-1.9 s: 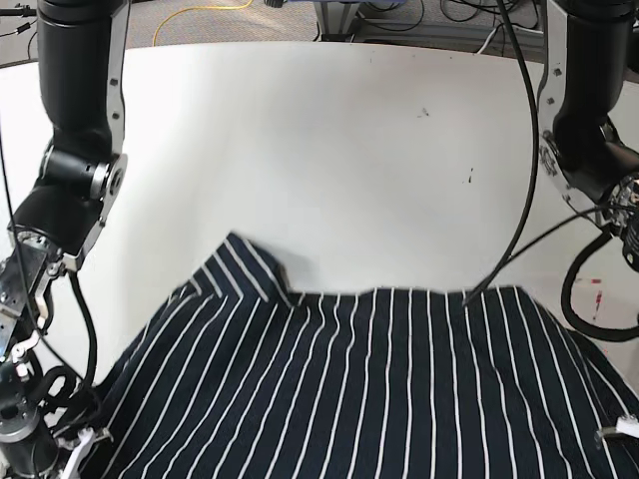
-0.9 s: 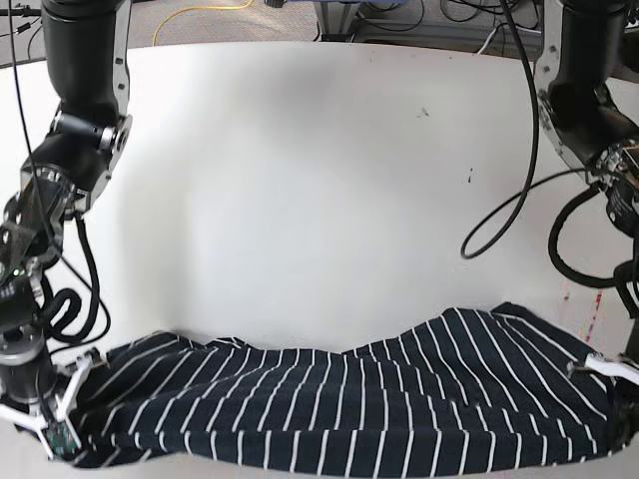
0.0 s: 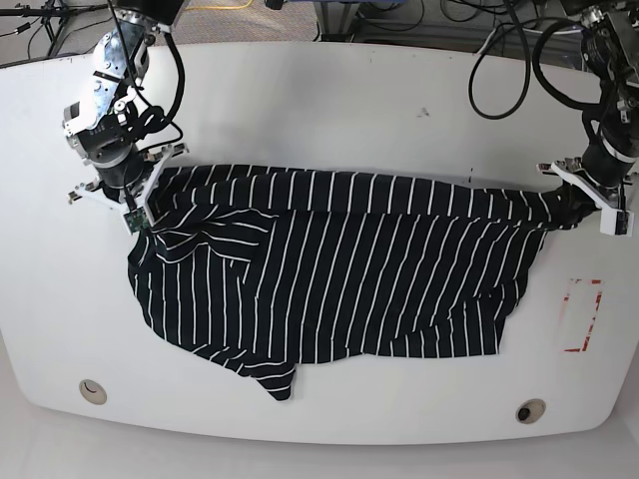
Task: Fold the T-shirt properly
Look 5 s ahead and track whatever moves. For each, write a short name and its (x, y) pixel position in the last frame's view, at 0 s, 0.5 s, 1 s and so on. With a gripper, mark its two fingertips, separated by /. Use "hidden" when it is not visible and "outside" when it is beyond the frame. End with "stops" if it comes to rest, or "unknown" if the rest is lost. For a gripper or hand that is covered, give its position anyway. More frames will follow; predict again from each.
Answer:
navy T-shirt with white stripes: (334, 262) (339, 239) (343, 222) (345, 208) (348, 204) (347, 207) (346, 212) (343, 212) stops
robot's left gripper: (568, 229)/(567, 229) (565, 176)/(565, 176) (570, 155)/(569, 155) (571, 141)/(571, 140) (585, 134)/(553, 120) (588, 153)/(552, 138) (590, 211)/(552, 198) (594, 226)/(554, 213) (588, 245)/(548, 232) (575, 250)/(534, 236) (567, 251)/(527, 237)
robot's right gripper: (146, 210)/(144, 211) (164, 161)/(161, 162) (169, 128)/(167, 129) (172, 110)/(169, 111) (188, 101)/(153, 115) (179, 115)/(143, 127) (152, 148)/(115, 159) (113, 157)/(76, 166) (104, 148)/(67, 156) (106, 188)/(69, 194) (133, 263)/(99, 263)

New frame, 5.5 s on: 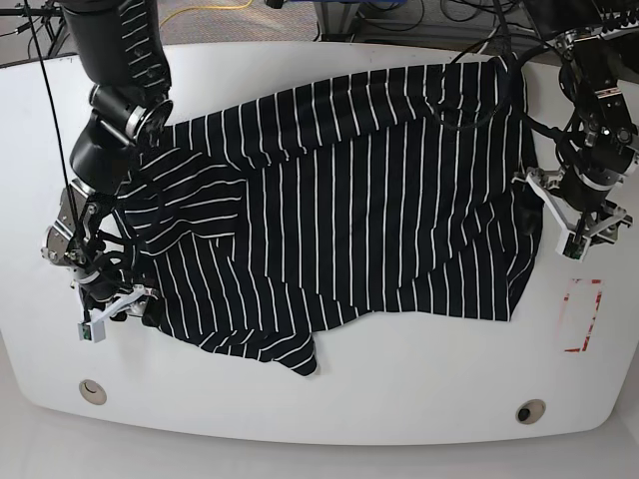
navy T-shirt with white stripes: (339, 211) (339, 211) (339, 211) (339, 211) (340, 206) (340, 200) stops
robot's left gripper: (569, 255)/(529, 241) (569, 256)/(529, 241) (569, 256)/(529, 241) (568, 255)/(528, 241) (569, 256)/(530, 244) (576, 266)/(537, 267) (531, 287)/(498, 294) (508, 294)/(473, 298) (493, 294)/(458, 297) (494, 281)/(456, 280) (488, 276)/(452, 276)
robot's right gripper: (152, 327)/(124, 322) (158, 298)/(132, 293) (165, 286)/(139, 281) (173, 284)/(170, 284) (171, 268)/(169, 268) (166, 249)/(164, 250) (177, 249)/(176, 250) (177, 249)/(176, 249) (177, 249)/(175, 249) (177, 249)/(176, 249) (184, 250)/(182, 250)

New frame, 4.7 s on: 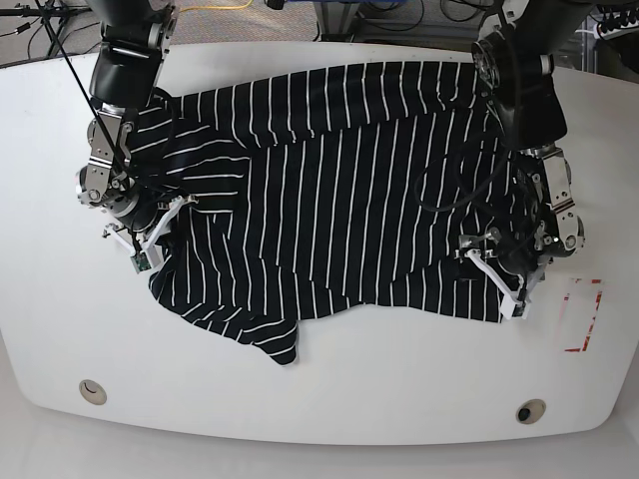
navy T-shirt with white stripes: (339, 198) (339, 198) (339, 198) (340, 199) (348, 208) (362, 256) (364, 367) (335, 429) (288, 379) (254, 328) (240, 312)
robot's left gripper: (496, 285)/(458, 283) (488, 278)/(452, 278) (471, 292)/(471, 292) (485, 306)/(484, 306) (553, 323)/(552, 324) (587, 363)/(586, 363) outside outside outside (627, 379)/(626, 379) (595, 269)/(594, 269)
robot's right gripper: (177, 249)/(175, 250) (184, 250)/(183, 250) (184, 250)/(183, 250) (172, 258)/(170, 258) (149, 287)/(147, 288) (127, 334)/(125, 335) (93, 445)/(91, 446) outside outside (69, 328)/(67, 329) (122, 214)/(120, 215)

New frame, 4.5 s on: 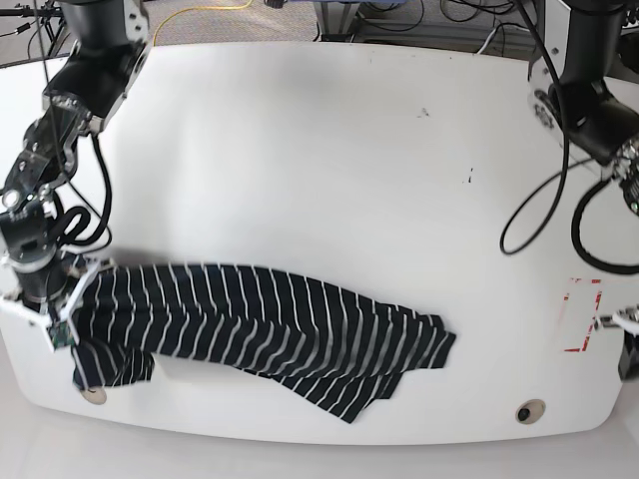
navy T-shirt with white stripes: (255, 329) (241, 313) (230, 299) stops
robot's left gripper: (630, 392)/(629, 393) (598, 270)/(597, 270) (532, 296)/(512, 294) (482, 317)/(447, 318) (446, 314)/(414, 321) (398, 312)/(367, 321) (388, 307)/(359, 319) (375, 309)/(352, 324) (364, 314)/(363, 314) (372, 298)/(372, 298) (452, 278)/(452, 278)
robot's right gripper: (65, 343)/(63, 344) (119, 216)/(117, 217) (125, 213)/(123, 213) (126, 216)/(124, 217) (127, 216)/(125, 217) (134, 217)/(132, 218) stops

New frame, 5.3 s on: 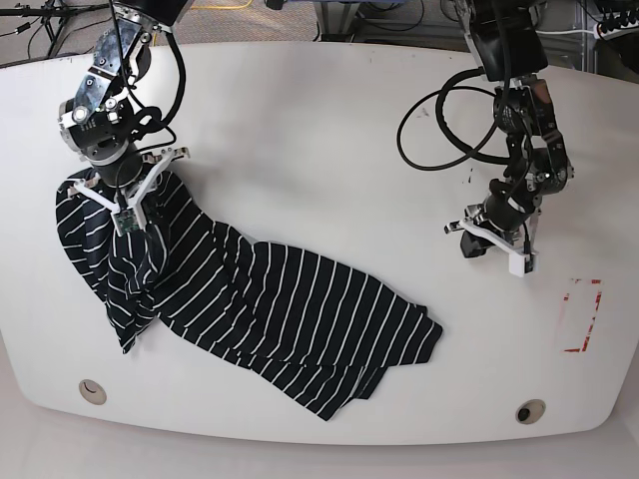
navy T-shirt with white stripes: (236, 297) (236, 297) (236, 297) (236, 297) (242, 293) (279, 270) (326, 230) (350, 200) (355, 193) stops
robot's left gripper: (471, 264)/(471, 264) (439, 271)/(404, 284) (390, 295)/(358, 312) (377, 310)/(347, 327) (365, 304)/(365, 304) (416, 274)/(415, 274) (471, 214)/(470, 214) (487, 148)/(486, 148) (507, 141)/(471, 144) (558, 198)/(529, 199) (588, 191)/(562, 199)
robot's right gripper: (148, 215)/(146, 215) (153, 212)/(151, 213) (153, 213)/(151, 214) (153, 214)/(151, 215) (153, 214)/(151, 215) (153, 215)/(151, 215) (155, 208)/(153, 208) (170, 180)/(168, 181) (183, 180)/(181, 181) (192, 187)/(191, 187) (196, 195)/(194, 195)

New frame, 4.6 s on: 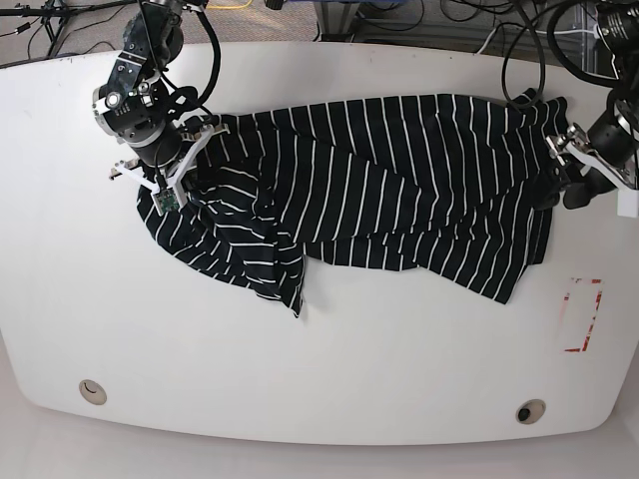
navy T-shirt with white stripes: (355, 192) (355, 192) (355, 192) (355, 192) (355, 192) (358, 189) (359, 192) (352, 222) (344, 289) (324, 369) (310, 427)
robot's left gripper: (568, 213)/(540, 214) (591, 180)/(566, 188) (610, 142)/(585, 149) (572, 131)/(547, 135) (563, 140)/(536, 143) (531, 139)/(530, 139) (562, 160)/(561, 161) (577, 264)/(576, 264) (603, 368)/(601, 368) (632, 442)/(630, 443) outside
robot's right gripper: (194, 190)/(192, 191) (198, 194)/(196, 195) (203, 193)/(201, 193) (203, 192)/(201, 193) (202, 192)/(200, 193) (202, 191)/(200, 192) (192, 197)/(190, 197) (157, 236)/(154, 236) (107, 312)/(105, 312) (64, 411)/(62, 411) outside

